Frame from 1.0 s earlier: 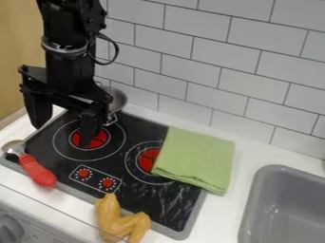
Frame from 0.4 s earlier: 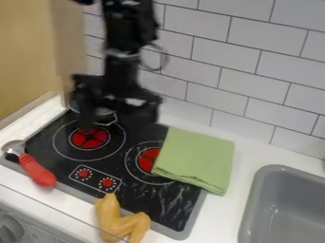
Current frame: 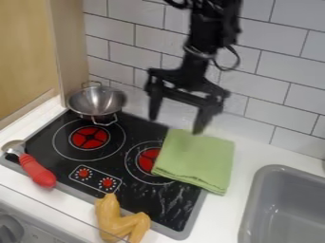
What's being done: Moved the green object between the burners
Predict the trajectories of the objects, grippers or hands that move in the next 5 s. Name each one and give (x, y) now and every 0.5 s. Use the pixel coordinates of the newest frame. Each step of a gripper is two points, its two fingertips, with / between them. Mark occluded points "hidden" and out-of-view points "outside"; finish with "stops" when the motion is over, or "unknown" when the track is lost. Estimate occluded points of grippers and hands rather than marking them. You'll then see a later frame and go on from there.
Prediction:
green folded cloth: (196, 159) (196, 159) (196, 159) (195, 160) (192, 160) (181, 159) (168, 159) (132, 160) (117, 161) (98, 167) (97, 167)
black robot gripper: (152, 120)/(197, 134) (176, 139)/(215, 147) (182, 150)/(221, 155) (182, 153)/(221, 158) (180, 153)/(219, 158) (168, 150)/(206, 157) (157, 149)/(194, 157) (122, 151)/(159, 157) (107, 152)/(144, 158) (90, 150)/(130, 160) (97, 127)/(140, 133)

